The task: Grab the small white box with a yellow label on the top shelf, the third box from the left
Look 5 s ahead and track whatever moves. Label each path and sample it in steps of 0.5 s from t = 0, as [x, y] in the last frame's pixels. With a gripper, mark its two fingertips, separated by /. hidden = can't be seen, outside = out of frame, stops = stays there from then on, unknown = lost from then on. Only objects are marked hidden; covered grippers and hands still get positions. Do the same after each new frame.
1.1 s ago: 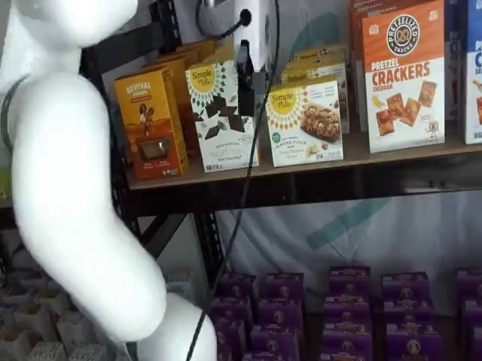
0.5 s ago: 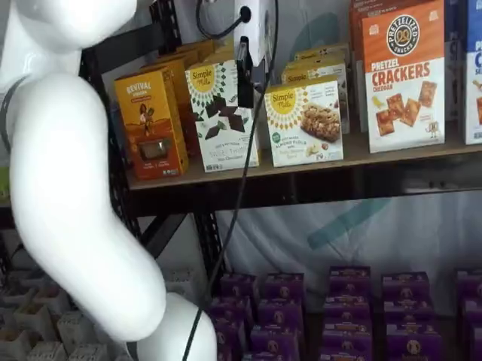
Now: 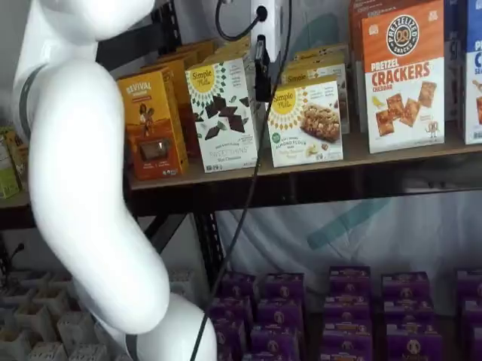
white and yellow almond flour bar box: [304, 121] [304, 121] [304, 121] [304, 121] [304, 121] [303, 121] [302, 121] [300, 124] [292, 129] [272, 146] [257, 165]
gripper: [265, 99]/[274, 74] [281, 111]/[288, 89] [286, 122]/[292, 102] [287, 123]/[292, 106] [287, 121]/[291, 107] [287, 120]/[290, 110] [286, 119]/[289, 110] [284, 120]/[287, 111] [276, 122]/[279, 115] [252, 138]/[257, 130] [235, 159]/[240, 151]

